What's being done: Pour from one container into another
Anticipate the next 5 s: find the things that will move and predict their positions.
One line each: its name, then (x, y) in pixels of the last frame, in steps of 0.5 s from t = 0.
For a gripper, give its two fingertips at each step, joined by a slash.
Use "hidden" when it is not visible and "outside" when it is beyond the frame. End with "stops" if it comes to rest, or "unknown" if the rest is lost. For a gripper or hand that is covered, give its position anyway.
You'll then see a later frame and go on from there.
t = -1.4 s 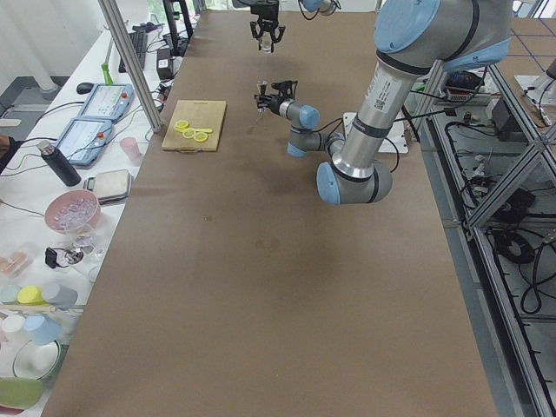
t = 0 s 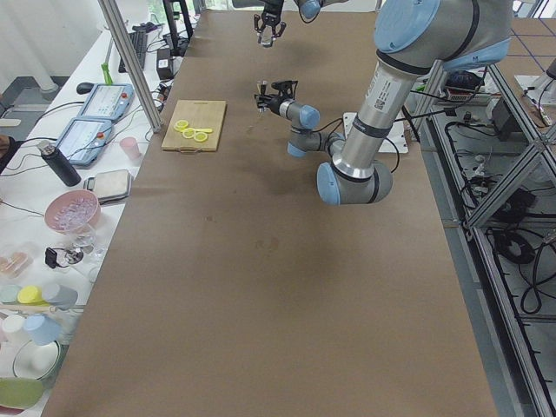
small clear glass: (267, 38) (265, 44) (263, 49) (263, 54) (266, 58) (268, 63) (266, 64) (265, 65) stops
steel jigger: (261, 96) (257, 97) (252, 98) (247, 105) (244, 118) (240, 131) (231, 147) (222, 163) (224, 174) (225, 184) (229, 191)
robot's left gripper: (256, 97)/(260, 96) (255, 98)/(258, 97) (247, 100)/(251, 99) (241, 102)/(245, 101) (236, 114)/(240, 113) (233, 132)/(236, 130) (223, 145)/(227, 142) (213, 168)/(215, 164) (213, 183)/(214, 179) (218, 197)/(218, 192) (225, 200)/(225, 195)
robot's right gripper: (270, 49)/(260, 46) (270, 53)/(260, 50) (267, 59)/(258, 57) (269, 64)/(260, 62) (271, 68)/(262, 66) (271, 70)/(263, 68) (271, 72)/(262, 70) (268, 73)/(260, 71) (268, 73)/(260, 71) (268, 73)/(257, 71) (270, 72)/(256, 69)

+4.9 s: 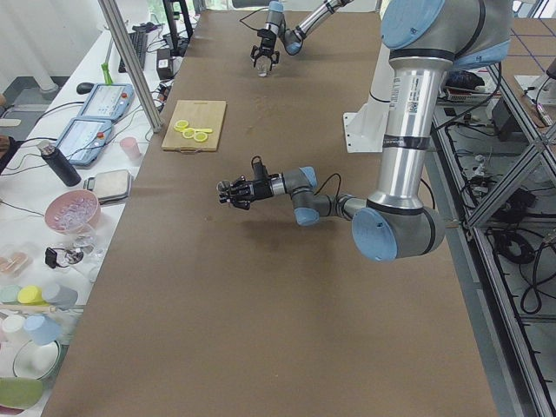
steel jigger: (226, 192) (236, 190) (245, 188) (251, 188) (253, 190) stops
robot's left gripper: (222, 201)/(221, 196) (238, 191)/(238, 187) (243, 191)/(243, 186) (244, 196)/(244, 191) (246, 196)/(245, 192) (246, 196)/(245, 191) (247, 199)/(246, 190) (250, 200)/(249, 184) (262, 196)/(261, 178) (267, 186)/(267, 168) (268, 164)/(270, 148)
robot's right gripper: (270, 72)/(256, 69) (270, 72)/(255, 68) (269, 70)/(254, 66) (266, 67)/(251, 63) (263, 63)/(248, 59) (254, 59)/(239, 54) (247, 59)/(233, 54) (244, 61)/(233, 56) (241, 58)/(232, 50) (239, 47)/(233, 37) (244, 34)/(241, 24)

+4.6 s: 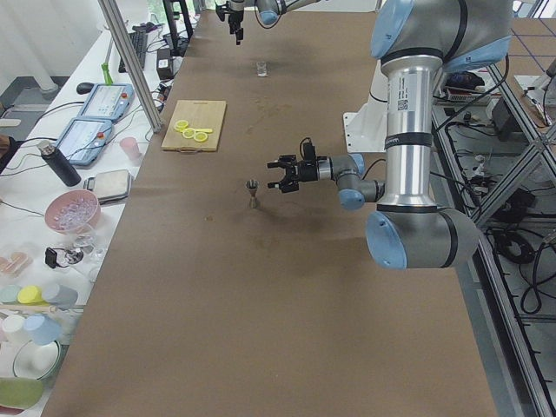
robot's left gripper: (268, 182)/(268, 164) (266, 160)/(269, 145) (238, 138)/(247, 128) (211, 150)/(222, 141) (193, 189)/(202, 173) (200, 229)/(207, 208) (227, 287)/(235, 260) (236, 311)/(243, 281) (232, 319)/(238, 287) (230, 308)/(233, 276) (232, 306)/(233, 275)
robot's right gripper: (240, 45)/(234, 35) (245, 32)/(242, 22) (252, 21)/(252, 11) (269, 14)/(271, 6) (280, 11)/(282, 4) stops

